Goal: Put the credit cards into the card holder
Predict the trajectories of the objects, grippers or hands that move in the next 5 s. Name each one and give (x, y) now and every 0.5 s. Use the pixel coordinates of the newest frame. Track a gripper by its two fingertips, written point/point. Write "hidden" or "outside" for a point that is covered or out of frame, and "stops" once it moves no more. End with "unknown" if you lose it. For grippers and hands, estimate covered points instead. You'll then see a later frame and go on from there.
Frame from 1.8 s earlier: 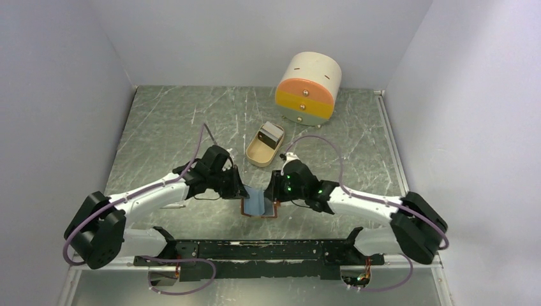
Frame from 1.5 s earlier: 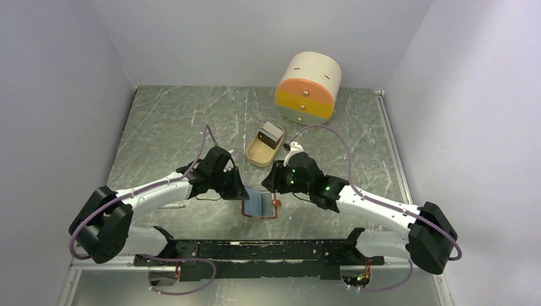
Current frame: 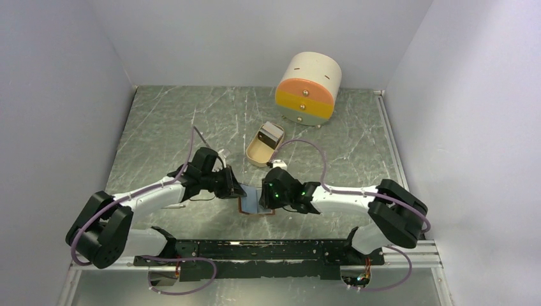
robot's right gripper: (260, 202)/(265, 201) (247, 202)/(251, 202) (254, 174)/(264, 171) (260, 142)/(274, 133) (265, 141)/(277, 130) (268, 139)/(276, 131) (269, 138)/(275, 132) (270, 137)/(275, 132) (269, 135)/(272, 132) (265, 135)/(266, 135) (265, 157)/(265, 157)

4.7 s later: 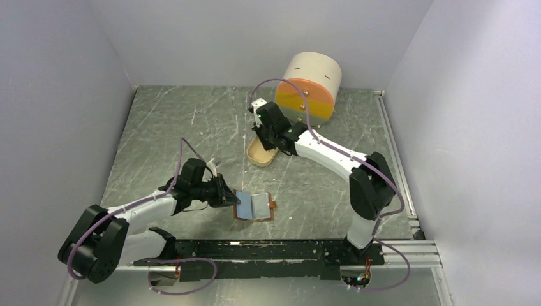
robot's right gripper: (265, 141)/(265, 141) (265, 172)/(265, 172) (264, 194)/(264, 194) (264, 198)/(264, 198) (263, 201)/(263, 201) (262, 205)/(262, 205) (262, 206)/(263, 206) (264, 205)/(264, 205) (261, 207)/(261, 207) stops

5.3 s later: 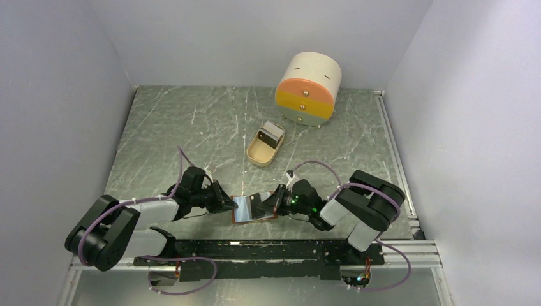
black credit card: (257, 206) (260, 208) (259, 208) (257, 207) (251, 208) (250, 208) (248, 208) (247, 208) stops

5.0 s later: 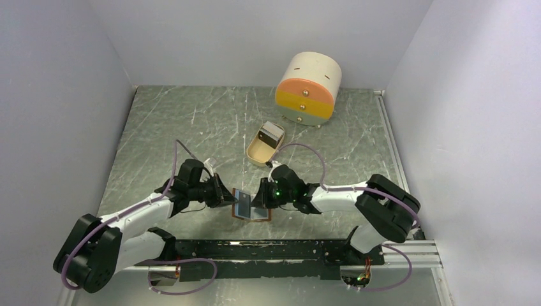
robot's right gripper: (251, 204)/(254, 204) (249, 203)/(250, 203) (248, 203)/(250, 203) (248, 203)/(250, 203) (248, 203)/(250, 203) (248, 204)/(251, 204) (249, 204)/(252, 204) (249, 204)/(252, 204) (250, 204)/(254, 203) (259, 200)/(264, 200) (254, 203)/(255, 203)

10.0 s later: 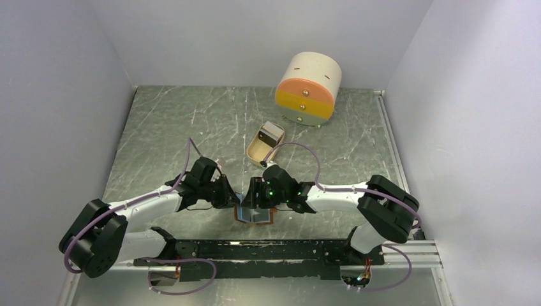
robot's right gripper: (242, 204)/(252, 204) (246, 204)/(256, 204) (240, 206)/(252, 205) (242, 205)/(252, 205) (247, 204)/(258, 203) (251, 203)/(263, 201) (267, 203)/(279, 202) (248, 206)/(252, 206) (254, 197)/(260, 196) (267, 162)/(278, 160) (263, 141)/(276, 133)

